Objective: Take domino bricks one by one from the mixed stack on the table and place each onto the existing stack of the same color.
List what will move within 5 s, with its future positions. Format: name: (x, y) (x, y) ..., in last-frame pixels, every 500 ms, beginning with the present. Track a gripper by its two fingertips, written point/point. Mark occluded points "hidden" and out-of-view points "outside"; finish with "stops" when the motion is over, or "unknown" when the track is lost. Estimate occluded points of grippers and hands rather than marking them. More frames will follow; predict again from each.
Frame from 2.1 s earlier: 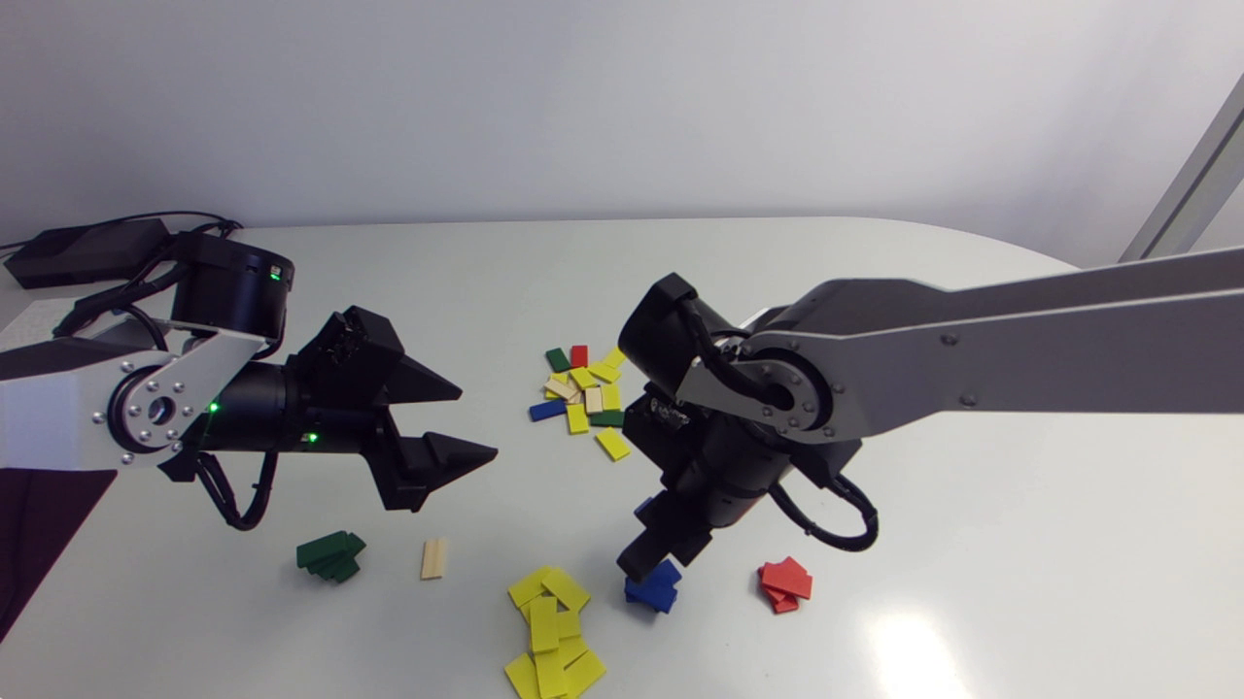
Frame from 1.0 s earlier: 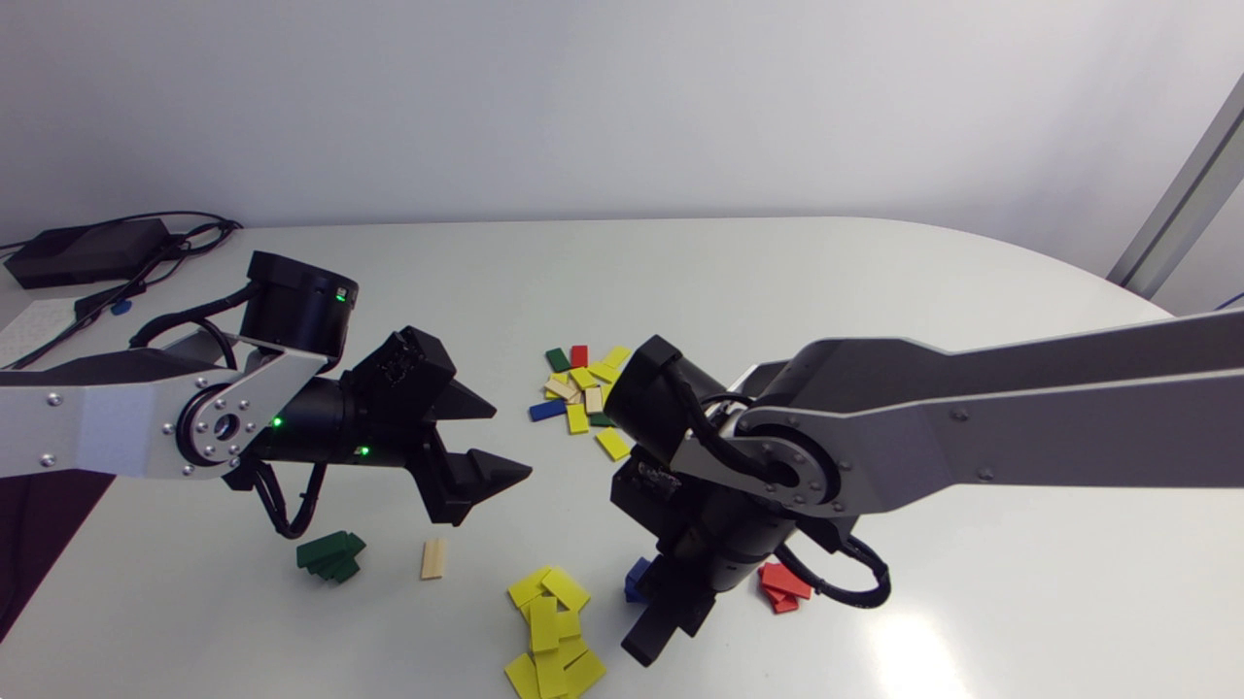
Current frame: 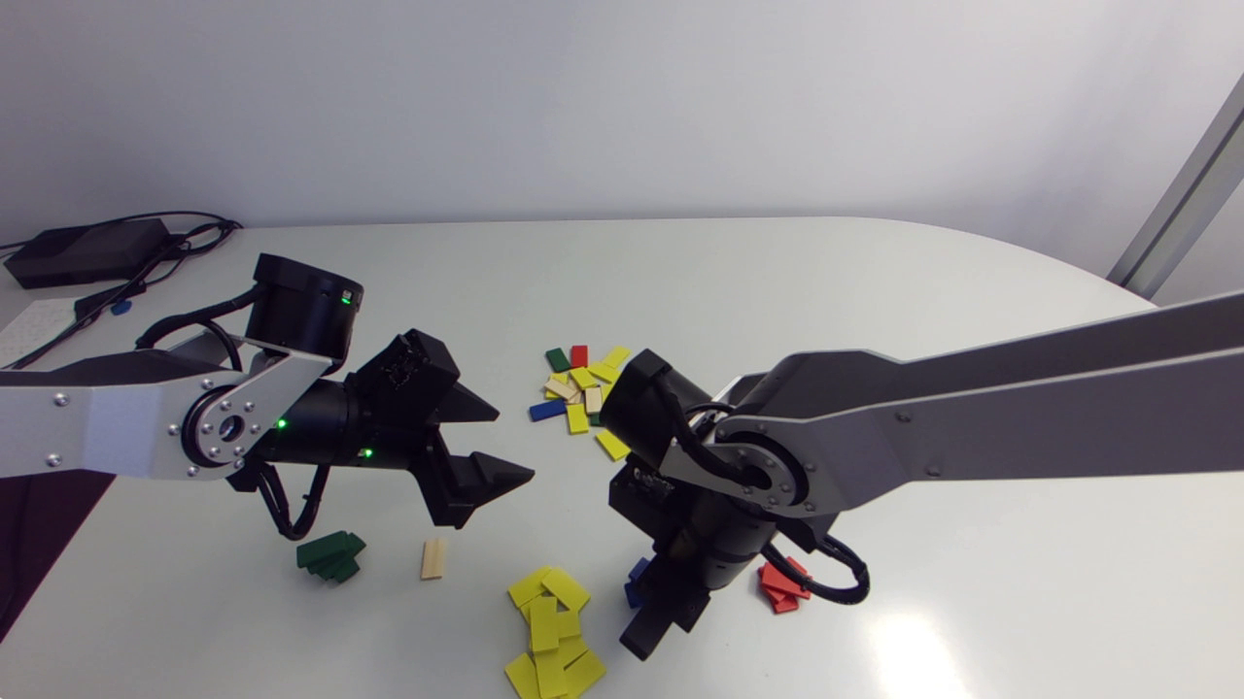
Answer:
blue domino brick: (645, 577) (642, 570) (624, 536) (622, 530) hidden (622, 530) (623, 532) (635, 546) (653, 565) stops
blue domino brick: (651, 592) (651, 592) hidden (663, 633) (663, 633) (663, 633) (663, 633) (665, 641) (670, 654) stops
blue domino brick: hidden hidden hidden hidden (657, 579) (657, 579) (657, 579) (663, 588) (673, 603) stops
blue domino brick: hidden hidden hidden hidden (655, 588) (655, 588) (655, 588) (661, 599) (671, 616) stops
robot's right gripper: (666, 609)/(677, 593) (659, 601)/(670, 584) (653, 609)/(676, 577) (651, 592)/(676, 558) (608, 548)/(633, 518) (598, 521)/(621, 496) (611, 530)/(629, 510) (617, 542)/(633, 523) (642, 573)/(658, 553) (639, 567)/(656, 545) (693, 651)/(708, 624)

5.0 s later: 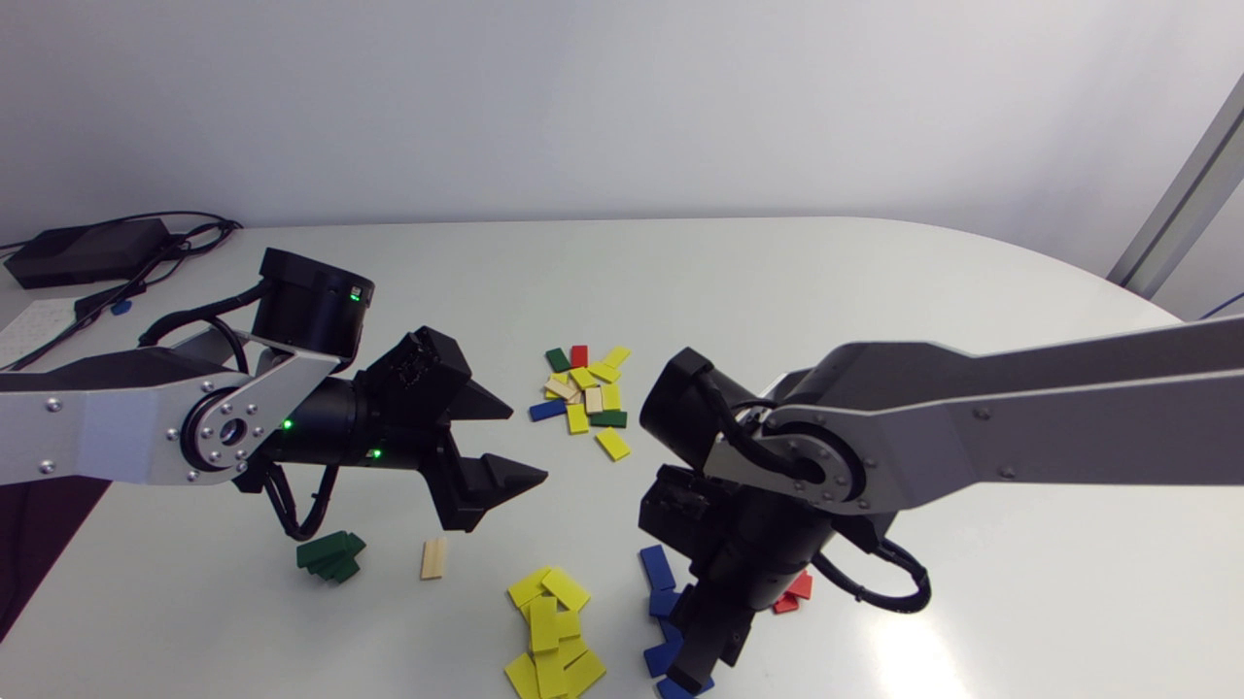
blue domino brick: (657, 569) hidden hidden (657, 569) (657, 569) (653, 554) (649, 544) hidden (645, 537) stops
blue domino brick: (684, 682) (684, 682) (684, 682) (684, 682) (684, 682) (676, 664) (671, 649) stops
blue domino brick: (671, 656) (671, 656) (671, 656) (671, 656) (671, 656) (664, 639) (658, 624) stops
blue domino brick: (674, 606) (674, 606) hidden hidden hidden hidden hidden (660, 572) stops
blue domino brick: (673, 619) (673, 619) hidden hidden hidden hidden hidden (657, 586) (649, 580) stops
robot's right gripper: (693, 651)/(708, 624) outside/(709, 694) outside outside outside outside/(706, 696) (688, 693)/(694, 666) (670, 642)/(678, 608) (666, 599)/(678, 559) (660, 572)/(671, 532) (667, 578)/(677, 538)

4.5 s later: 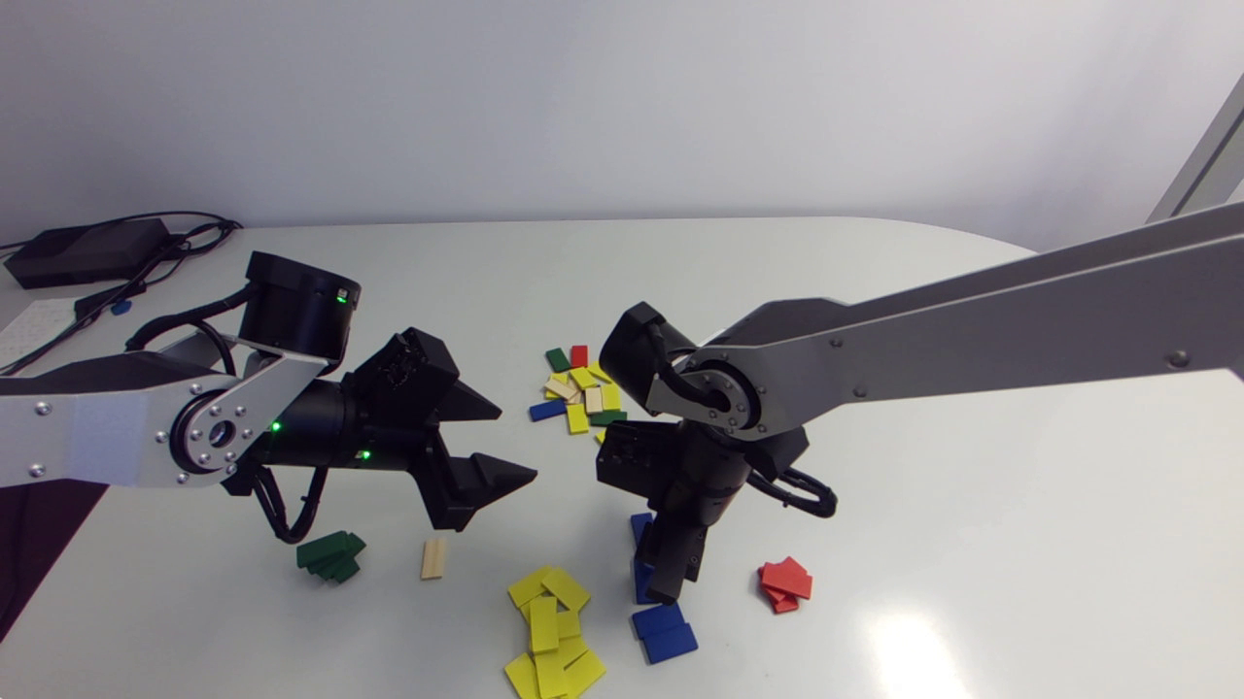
blue domino brick: (651, 573) (656, 570) (662, 567) (659, 574) (657, 579) hidden (660, 621) stops
robot's right gripper: (660, 572)/(671, 532) (667, 578)/(677, 538) (675, 595)/(686, 553) (674, 570)/(678, 552) (678, 649)/(680, 626) (671, 654)/(674, 632) (666, 647)/(671, 614) (646, 598)/(661, 542) (635, 570)/(662, 524) (628, 560)/(657, 515) (638, 549)/(667, 514)

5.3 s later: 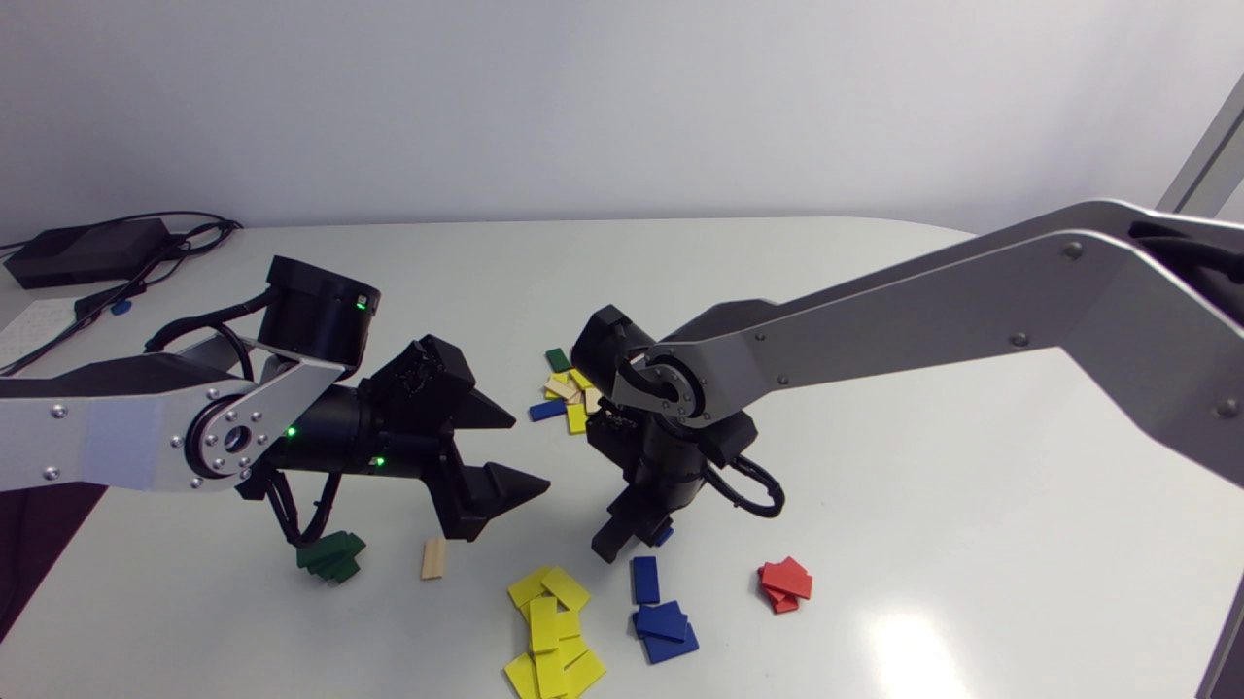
blue domino brick: (655, 526) hidden hidden hidden hidden hidden hidden (665, 627) stops
robot's right gripper: (647, 538)/(661, 522) (647, 525)/(658, 510) (672, 629)/(681, 610) (665, 635)/(674, 616) (658, 641)/(672, 612) (643, 618)/(661, 585) (649, 594)/(672, 563) (637, 591)/(660, 559) (629, 606)/(650, 575) (634, 601)/(660, 566) (646, 607)/(676, 567)

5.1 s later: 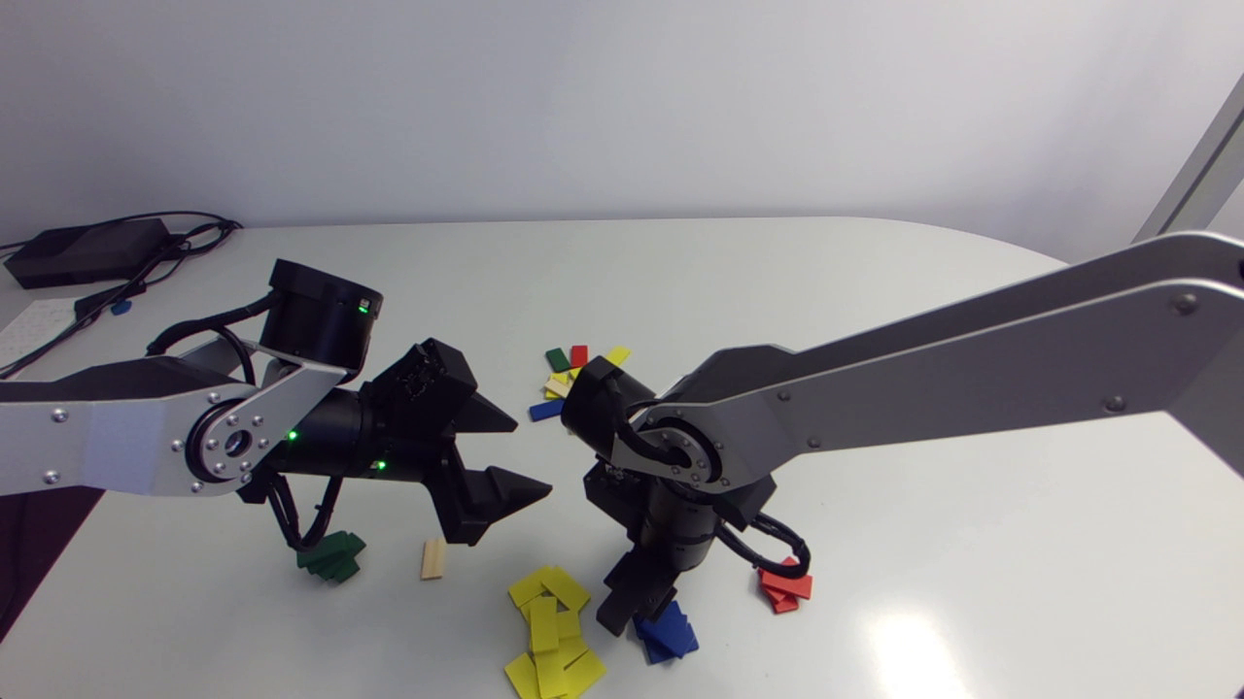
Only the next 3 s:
blue domino brick: hidden hidden (653, 571) (653, 588) (653, 609) stops
robot's right gripper: (649, 604)/(676, 568) (660, 573)/(671, 559) (663, 578)/(674, 562) (666, 629)/(676, 611) (674, 641)/(683, 622) (671, 646)/(680, 626) (671, 652)/(682, 627)

